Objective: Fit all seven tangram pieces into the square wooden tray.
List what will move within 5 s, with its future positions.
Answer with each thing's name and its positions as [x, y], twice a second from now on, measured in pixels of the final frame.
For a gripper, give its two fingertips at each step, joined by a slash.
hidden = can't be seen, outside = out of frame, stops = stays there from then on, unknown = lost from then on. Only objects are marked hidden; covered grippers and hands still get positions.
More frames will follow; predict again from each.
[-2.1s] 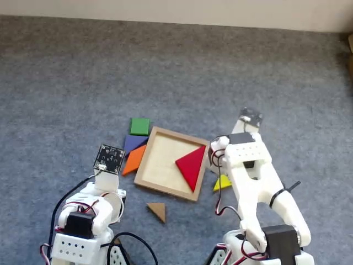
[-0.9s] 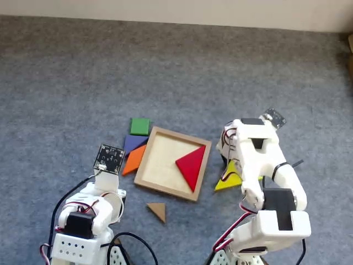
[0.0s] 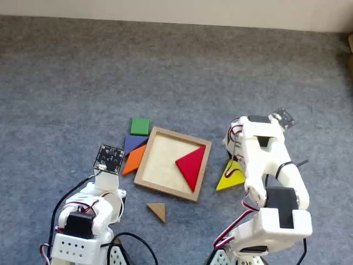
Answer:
large yellow triangle: [237, 176] [237, 178] [237, 181] [237, 184] [238, 185] [239, 185] [239, 184] [238, 183] [234, 182] [229, 181] [221, 174]
right gripper: [232, 160]/[250, 179] [228, 164]/[247, 181] [226, 167]/[247, 183] [226, 170]/[247, 185] [227, 172]/[247, 185] [227, 174]/[248, 186] [227, 173]/[247, 186] [227, 172]/[247, 186] [222, 171]/[243, 183] [216, 170]/[238, 180] [207, 164]/[229, 170]

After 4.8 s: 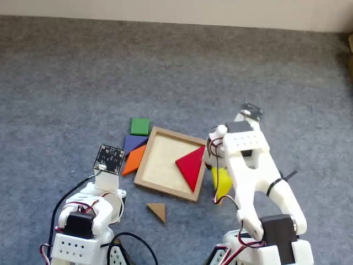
large yellow triangle: [226, 181] [212, 165] [222, 189] [226, 198] [226, 198] [227, 201] [224, 203] [217, 202] [212, 203] [197, 213] [197, 213]
right gripper: [212, 169]/[235, 178] [199, 156]/[221, 159] [192, 158]/[211, 155] [198, 163]/[221, 159] [212, 185]/[238, 184] [213, 199]/[238, 198] [211, 197]/[236, 197] [214, 187]/[237, 186] [217, 179]/[237, 177] [192, 188]/[210, 183] [190, 193]/[210, 189]

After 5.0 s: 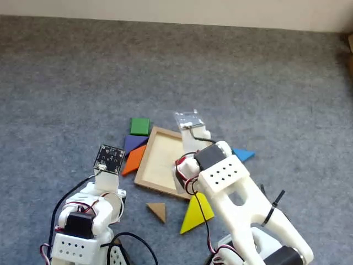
large yellow triangle: [197, 213] [192, 213] [188, 213] [183, 213] [180, 213] [176, 213] [173, 213] [166, 201] [166, 185] [167, 181] [166, 180]
small brown triangle: [158, 211] [158, 211] [158, 211] [158, 211] [158, 211] [157, 210] [157, 210] [150, 207] stops
right gripper: [190, 193]/[210, 189] [189, 199]/[208, 195] [188, 205]/[206, 200] [187, 210]/[204, 206] [181, 208]/[198, 204] [176, 207]/[193, 202] [170, 205]/[187, 199] [162, 194]/[179, 189] [162, 181]/[179, 176] [168, 180]/[184, 175] [173, 190]/[189, 186]

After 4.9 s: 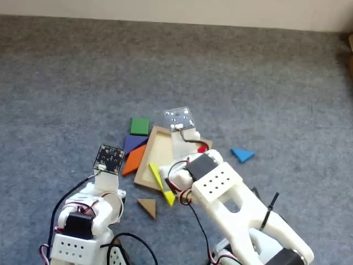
right gripper: [173, 189]/[189, 185] [170, 192]/[186, 187] [178, 182]/[193, 178] [173, 192]/[186, 188] [167, 207]/[179, 201] [168, 208]/[179, 202] [171, 204]/[182, 199] [174, 199]/[185, 196] [177, 194]/[187, 191] [176, 189]/[186, 186] [175, 187]/[186, 185]

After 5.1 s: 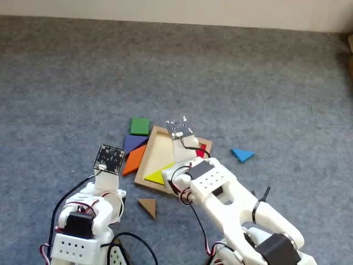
small blue triangle: [243, 155] [243, 155] hidden hidden hidden hidden [213, 134] stops
right gripper: [176, 189]/[186, 187] [189, 189]/[201, 185] [225, 171]/[241, 166] [232, 167]/[252, 158] [235, 165]/[254, 152] [235, 161]/[253, 149] [230, 153]/[248, 145] [203, 130]/[223, 129] [197, 133]/[220, 134] [205, 132]/[225, 134] [208, 132]/[226, 132]

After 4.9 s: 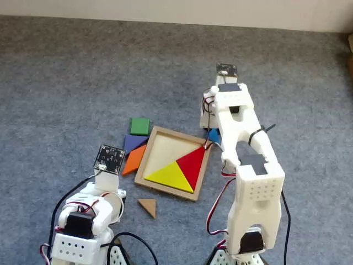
right gripper: [208, 131]/[226, 132] [204, 135]/[223, 135] [202, 138]/[222, 136] [204, 141]/[222, 137] [208, 142]/[224, 138] [205, 142]/[222, 138] [202, 142]/[220, 138] [199, 142]/[218, 139] [199, 139]/[218, 136] [204, 134]/[221, 133] [204, 136]/[219, 134]

